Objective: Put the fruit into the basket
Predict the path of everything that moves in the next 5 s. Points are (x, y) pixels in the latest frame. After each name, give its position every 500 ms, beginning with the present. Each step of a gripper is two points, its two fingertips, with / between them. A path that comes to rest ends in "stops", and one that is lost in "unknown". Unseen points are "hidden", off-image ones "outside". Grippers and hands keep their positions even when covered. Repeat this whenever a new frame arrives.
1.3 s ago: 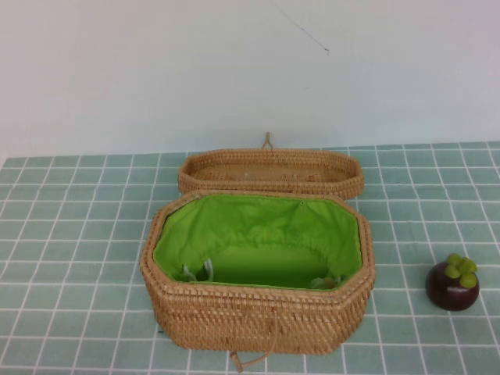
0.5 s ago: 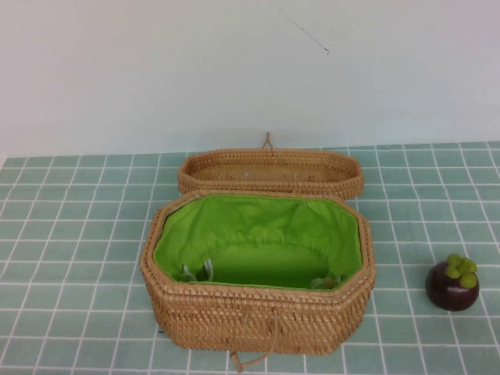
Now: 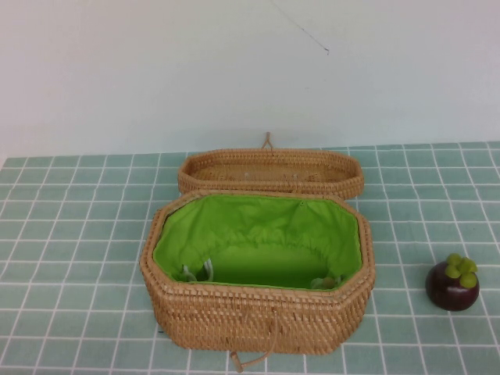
robot's right gripper: outside outside outside outside outside outside outside (498, 264)/(498, 264) (482, 239)/(482, 239) (472, 249)/(487, 249) (429, 263)/(490, 263)

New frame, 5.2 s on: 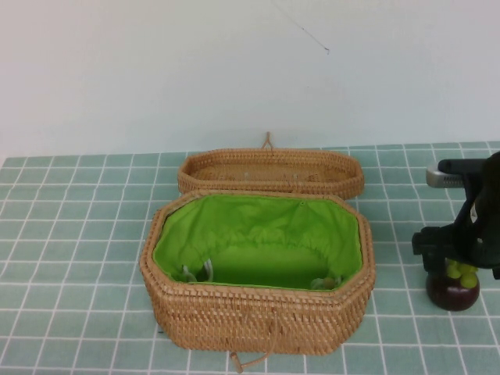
dark purple mangosteen: (452, 284) (454, 280) (455, 277) (411, 227) (302, 226) (272, 250) (272, 259) (275, 266) (288, 263) (285, 262) (283, 265)
robot's right gripper: (432, 274)/(492, 275) (420, 293)/(477, 292) (431, 284)/(475, 284) (384, 225)/(430, 226) (270, 232)/(313, 230) (251, 256)/(290, 249) (248, 251)/(293, 241) (250, 245)/(292, 237) (322, 186)/(322, 186) outside outside

